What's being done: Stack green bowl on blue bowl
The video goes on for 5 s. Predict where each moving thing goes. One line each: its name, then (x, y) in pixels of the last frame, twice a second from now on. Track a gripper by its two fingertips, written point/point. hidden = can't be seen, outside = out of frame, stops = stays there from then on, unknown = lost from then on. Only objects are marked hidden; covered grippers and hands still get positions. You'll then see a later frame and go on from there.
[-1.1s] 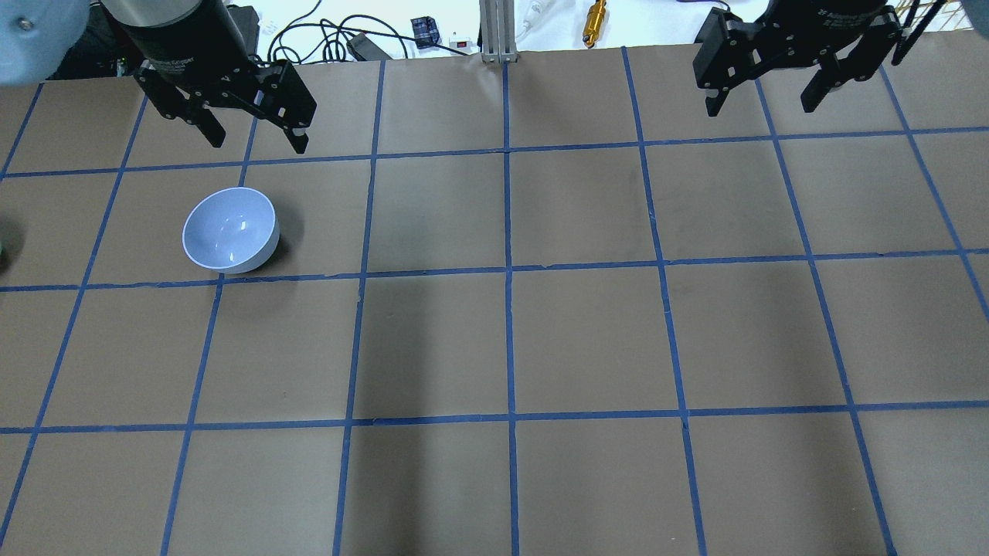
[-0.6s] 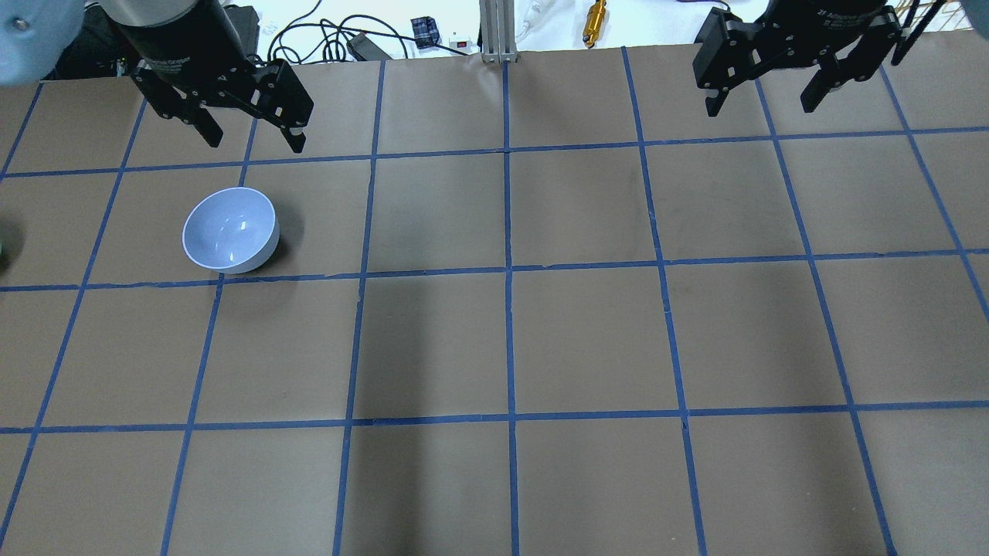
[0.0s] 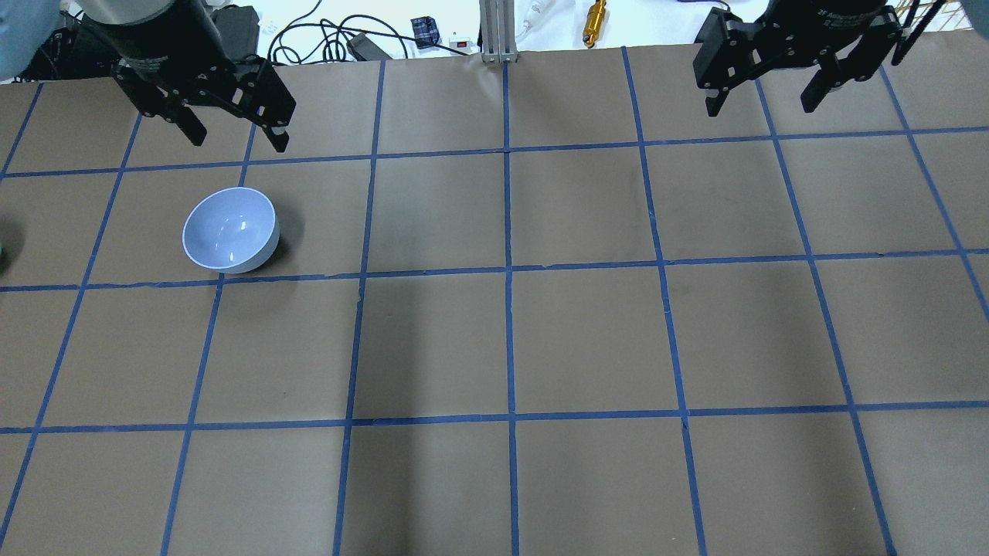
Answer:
green bowl: hidden hidden hidden hidden hidden hidden hidden hidden hidden (102, 188) (171, 197)
robot's left gripper: (190, 141)/(265, 148) (63, 154)/(122, 176) outside outside outside outside outside outside outside (111, 234)/(111, 237) (187, 237)/(186, 240)

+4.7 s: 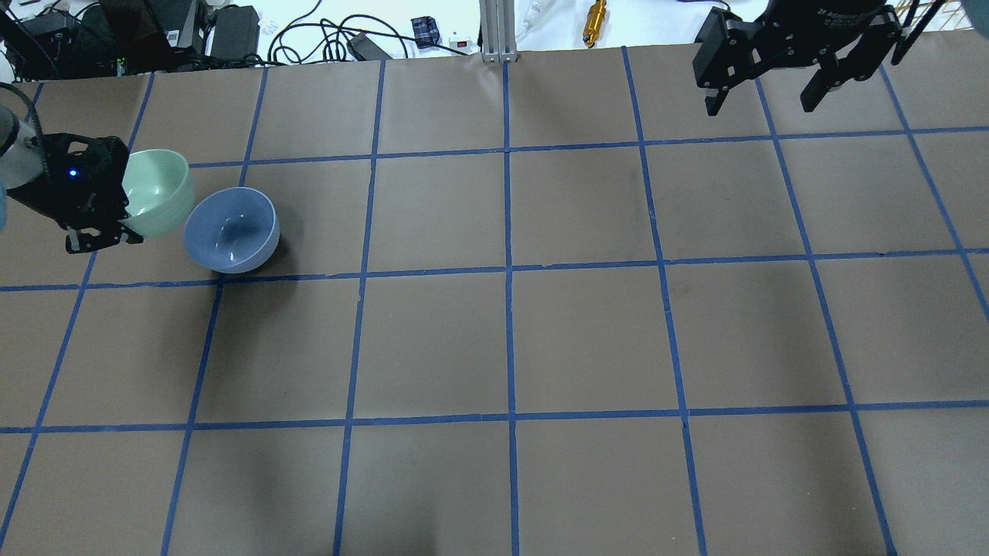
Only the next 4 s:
green bowl: (153, 193) (184, 199) (216, 206) (224, 214) (225, 224) stops
robot's left gripper: (148, 237)/(147, 240) (201, 240)/(201, 243) (212, 246)/(212, 249) (214, 237)/(211, 261) (174, 190)/(169, 243) (103, 161)/(115, 214) (162, 167)/(215, 197) (248, 170)/(322, 178) (248, 164)/(324, 169)

